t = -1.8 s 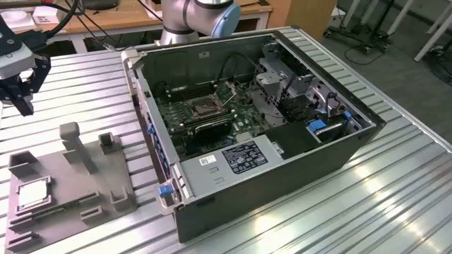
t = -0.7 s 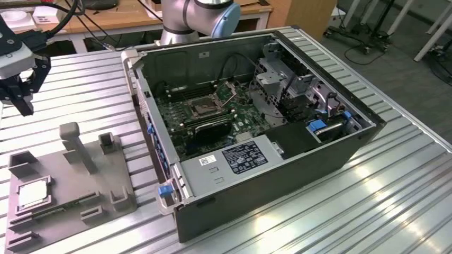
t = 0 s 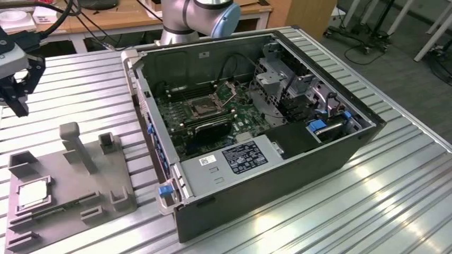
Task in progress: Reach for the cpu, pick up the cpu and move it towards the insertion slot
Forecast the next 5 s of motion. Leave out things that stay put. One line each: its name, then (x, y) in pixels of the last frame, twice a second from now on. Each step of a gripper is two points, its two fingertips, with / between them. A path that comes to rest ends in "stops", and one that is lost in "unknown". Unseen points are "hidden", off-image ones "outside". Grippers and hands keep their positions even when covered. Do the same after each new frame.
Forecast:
gripper: (26, 113)/(25, 113) (16, 115)/(16, 115) (14, 115)/(14, 115) (14, 115)/(14, 115) (12, 116)/(12, 116) (10, 117)/(9, 117) (9, 117)/(9, 117) (8, 118)/(8, 118) (8, 120)/(8, 120) (6, 124)/(5, 124) (4, 128)/(4, 128)

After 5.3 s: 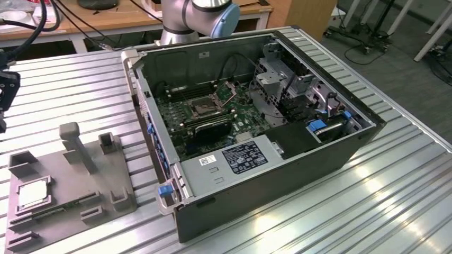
gripper: (4, 129)/(4, 129) (7, 130)/(1, 132) (10, 133)/outside (19, 136)/outside (23, 141)/outside (26, 143)/outside (28, 147)/outside stops

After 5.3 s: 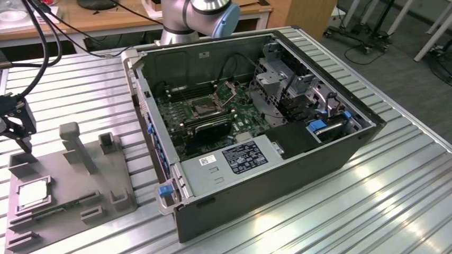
gripper: (30, 149)/outside (30, 149)/outside (31, 151)/outside (34, 154)/outside (35, 156)/outside (36, 157)/outside (36, 158)/outside (37, 159)/outside (37, 159)/outside stops

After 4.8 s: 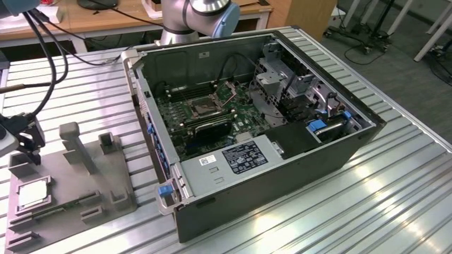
gripper: (39, 161)/outside (41, 164)/(0, 176) (42, 166)/(2, 179) (43, 167)/(3, 180) (43, 167)/(3, 180) (43, 168)/(3, 180) stops

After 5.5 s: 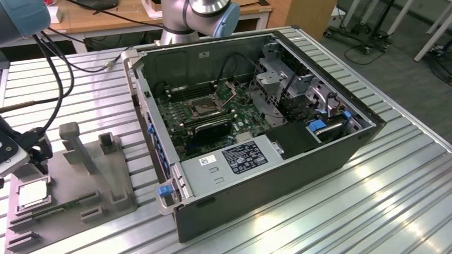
gripper: (46, 170)/(7, 183) (47, 171)/(8, 184) (48, 173)/(10, 185) (50, 175)/(12, 188) (52, 179)/(14, 191) (53, 183)/(16, 196) (55, 186)/(18, 199) stops

